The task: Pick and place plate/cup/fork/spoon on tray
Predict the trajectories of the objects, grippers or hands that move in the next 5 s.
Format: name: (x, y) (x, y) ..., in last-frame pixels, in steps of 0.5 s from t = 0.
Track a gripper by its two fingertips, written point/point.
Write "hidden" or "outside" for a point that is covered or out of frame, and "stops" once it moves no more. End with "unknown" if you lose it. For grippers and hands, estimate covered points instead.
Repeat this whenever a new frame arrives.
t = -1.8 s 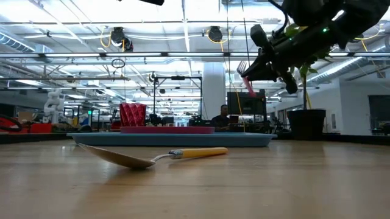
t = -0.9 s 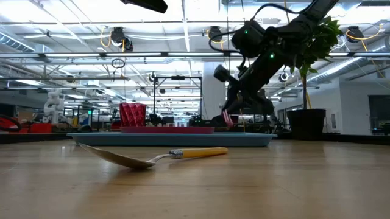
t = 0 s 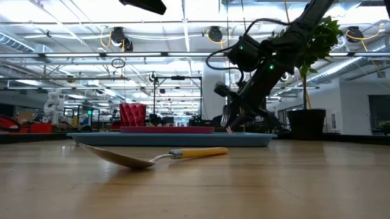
fork with pink handle: (227, 122) (224, 132) (223, 134) (223, 134) (223, 134) (223, 134) (223, 134) (223, 134) (224, 134) stops
robot's left gripper: (165, 12)/(166, 10) (165, 12)/(166, 10) (165, 12)/(166, 10) (164, 10)/(164, 8) (163, 10)/(163, 8) (151, 26)/(151, 24) (161, 44)/(163, 41) (174, 31)/(177, 27) (180, 27)/(182, 23) stops
robot's right gripper: (228, 129)/(229, 130) (226, 138)/(227, 138) (226, 137)/(230, 140) (223, 127)/(227, 130) (223, 108)/(225, 110) (232, 119)/(232, 119) (236, 127)/(236, 127) (237, 129)/(237, 129) (239, 143)/(239, 143) (236, 139)/(236, 139) (236, 139)/(236, 139)

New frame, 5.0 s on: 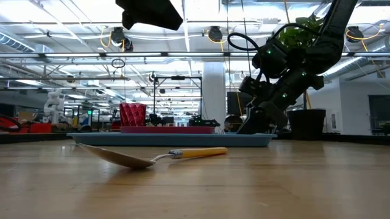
spoon with yellow handle: (154, 156) (154, 156) (154, 156) (154, 156) (154, 157) (156, 157) (158, 157) (158, 157) (164, 155) (179, 153) (183, 153)
robot's left gripper: (179, 26)/(182, 22) (179, 26)/(182, 22) (179, 26)/(181, 21) (190, 24)/(192, 18) (208, 79)/(211, 75) (165, 126)/(176, 124) (172, 136)/(186, 137) (172, 149)/(180, 162) (176, 157)/(177, 162) (187, 151)/(188, 155) (186, 114)/(191, 112)
robot's right gripper: (236, 139)/(236, 139) (236, 144)/(236, 144) (237, 142)/(237, 142) (255, 97)/(255, 97) (268, 77)/(268, 77) (264, 87)/(264, 87) (262, 86)/(261, 86) (262, 85)/(261, 86) (264, 84)/(263, 84) (254, 63)/(253, 64) (238, 94)/(236, 96)

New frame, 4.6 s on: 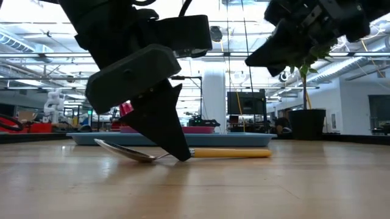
spoon with yellow handle: (182, 153) (183, 153) (183, 153) (183, 153) (183, 153) (192, 145) (208, 99) (230, 85) (233, 93) (236, 101) (242, 99)
robot's left gripper: (188, 151)/(190, 155) (180, 96)/(184, 94) (127, 103)/(126, 105) (135, 103)/(136, 105) (142, 101)/(143, 102) (140, 101)/(139, 103) (132, 58)/(132, 58) (119, 51)/(118, 50) (129, 51)/(128, 52) (141, 50)/(140, 51) (150, 47)/(150, 48)
robot's right gripper: (249, 64)/(248, 66) (224, 93)/(223, 95) (195, 135)/(190, 136) (192, 149)/(184, 147) (200, 166)/(195, 163) (197, 159)/(195, 158) (207, 106)/(206, 106) (225, 86)/(226, 86) (236, 96)/(238, 97) (231, 99)/(233, 100) (232, 98)/(234, 99)

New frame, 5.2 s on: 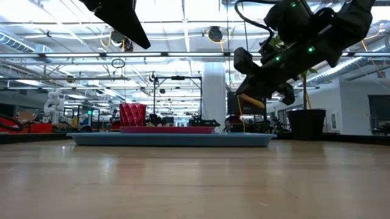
spoon with yellow handle: (246, 97) (239, 109) (241, 117) (242, 125) (241, 131) (242, 134) stops
robot's left gripper: (150, 47)/(150, 48) (167, 33)/(168, 33) (169, 31)/(170, 31) (172, 29)/(173, 28) (173, 29)/(173, 28) (173, 30)/(173, 28) (172, 30)/(173, 29) (167, 21)/(167, 19) (126, 40)/(126, 40) (115, 57)/(115, 57) (106, 74)/(106, 74)
robot's right gripper: (238, 96)/(241, 97) (236, 106)/(238, 107) (244, 116)/(247, 116) (244, 128)/(246, 128) (242, 136)/(244, 137) (240, 135)/(245, 137) (234, 123)/(240, 125) (228, 63)/(228, 65) (261, 45)/(261, 45) (285, 65)/(285, 65) (298, 67)/(298, 67)

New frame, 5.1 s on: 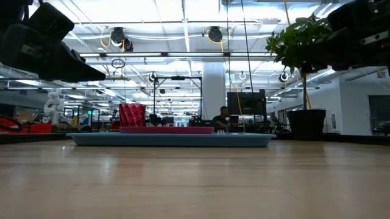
robot's left gripper: (105, 75)/(105, 75) (99, 79)/(99, 79) (101, 66)/(101, 65) (101, 66)/(101, 66) (107, 69)/(107, 69) (115, 68)/(115, 68) (108, 59)/(108, 59) (102, 52)/(102, 52) (100, 58)/(100, 58) (95, 54)/(95, 54) (94, 57)/(93, 57)
robot's right gripper: (299, 64)/(299, 64) (307, 53)/(307, 53) (317, 48)/(317, 48) (314, 62)/(314, 62) stops

